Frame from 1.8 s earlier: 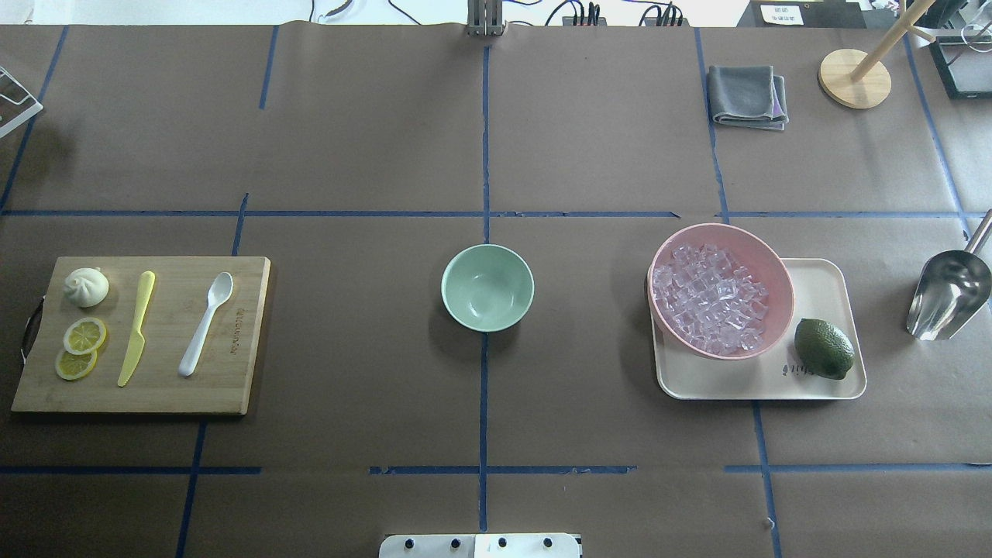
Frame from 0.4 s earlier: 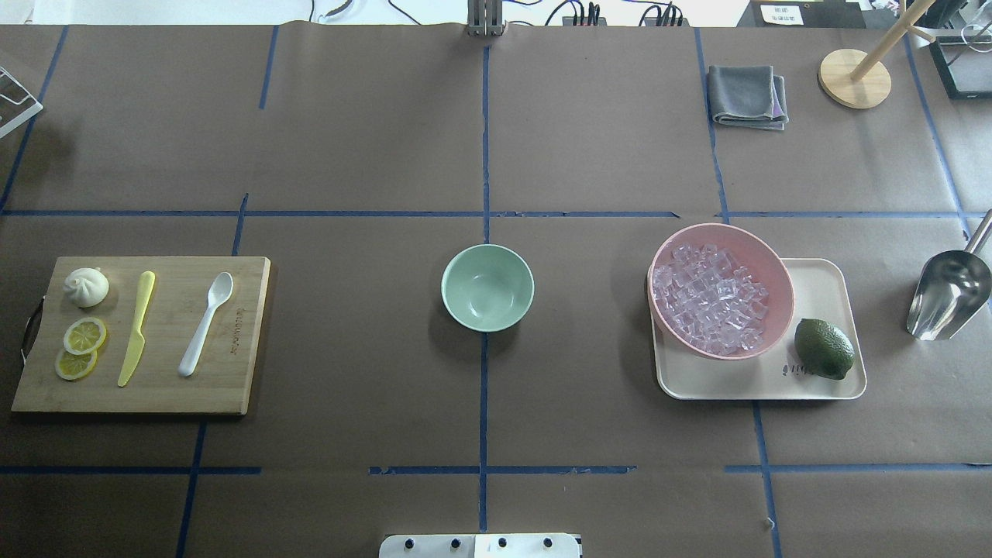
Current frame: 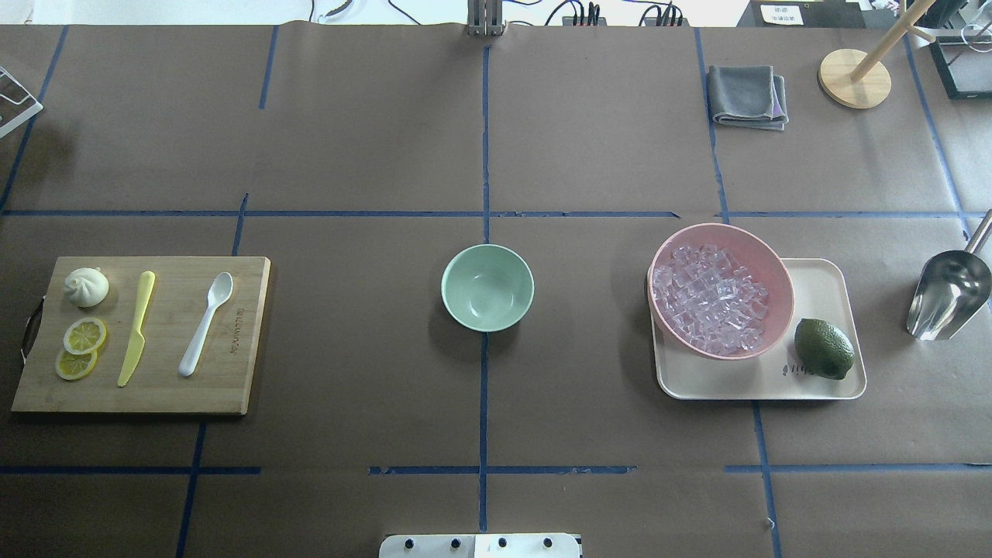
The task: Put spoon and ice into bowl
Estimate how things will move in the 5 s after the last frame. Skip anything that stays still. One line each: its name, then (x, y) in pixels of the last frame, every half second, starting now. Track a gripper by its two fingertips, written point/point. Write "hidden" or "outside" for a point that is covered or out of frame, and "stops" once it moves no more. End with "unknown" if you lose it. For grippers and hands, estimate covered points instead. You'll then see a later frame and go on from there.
white plastic spoon: (206, 321) (206, 321) (206, 321) (206, 321) (215, 318) (240, 309) (265, 300) (375, 304) (461, 308) (489, 309) (491, 307)
robot's left gripper: outside (64, 276)/(119, 293) (155, 295)/(207, 315) (184, 301)/(230, 321) (195, 307)/(225, 320) (206, 314)/(214, 317) (250, 297)/(259, 299) (376, 299)/(385, 298) (465, 290)/(473, 288) (483, 302)/(493, 299) (463, 307)/(509, 293)

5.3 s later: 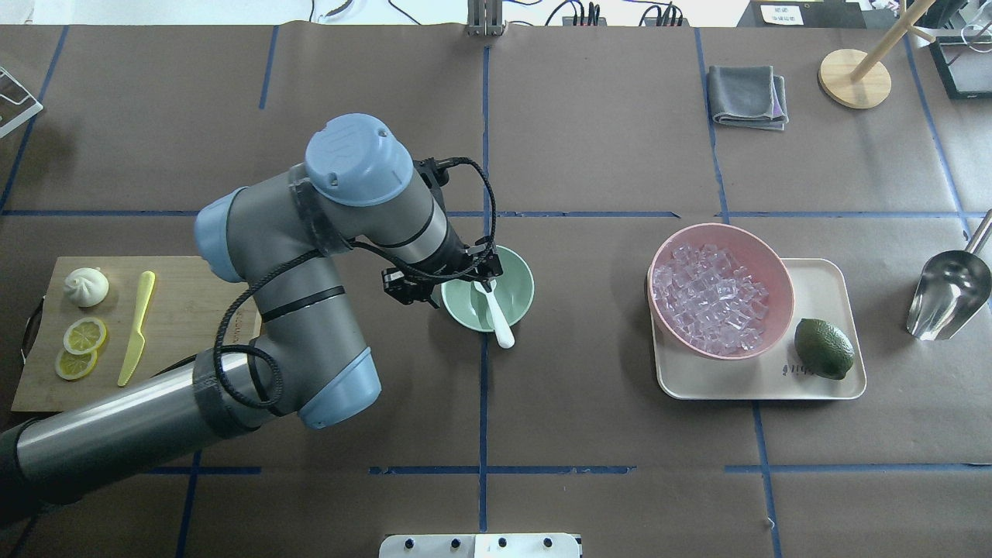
clear ice cube: (725, 290) (725, 290) (725, 290) (725, 290) (725, 290) (725, 290) (714, 285) (644, 281) (547, 279) (508, 274) (501, 288)
robot's left gripper: (436, 302)/(483, 287) (364, 299)/(414, 284) (328, 301)/(380, 289) (327, 303)/(381, 291) (327, 304)/(382, 292) (326, 303)/(381, 290) (325, 301)/(380, 288) (287, 300)/(348, 285) (248, 299)/(312, 282) stops
robot's right gripper: outside (834, 238)/(891, 252) (702, 264)/(762, 277) (694, 275)/(753, 285) (696, 281)/(751, 289) (711, 286)/(739, 291) (713, 287)/(728, 290) (639, 270)/(654, 273) (533, 274)/(547, 280) (498, 270)/(511, 276) (486, 272)/(510, 283)

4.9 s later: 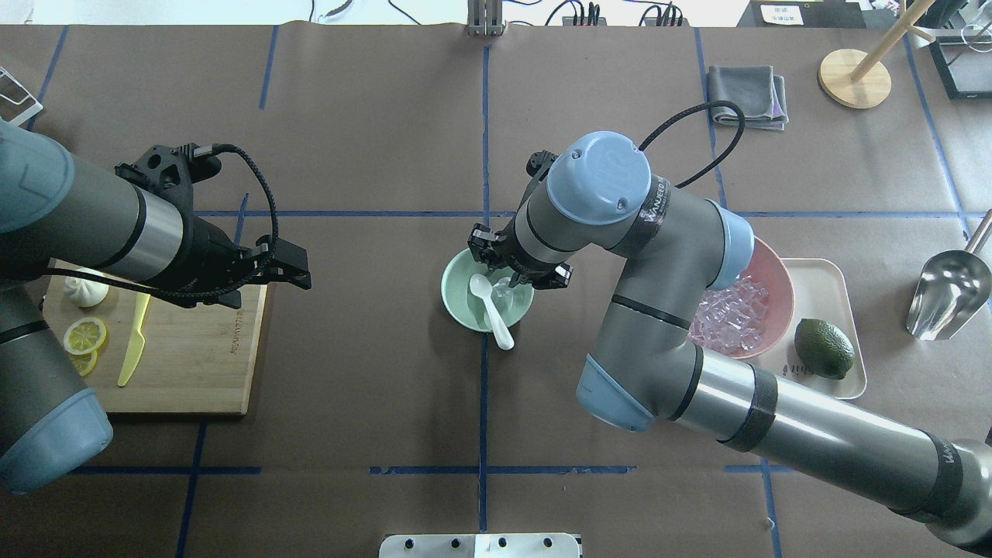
robot's left gripper: (243, 299)/(307, 282) (238, 296)/(301, 277) (130, 274)/(196, 267) outside/(9, 235) outside outside outside outside outside stops
robot's right gripper: (490, 273)/(508, 281) (480, 264)/(529, 285) (619, 240)/(677, 266) (823, 231)/(881, 248) outside outside outside stops

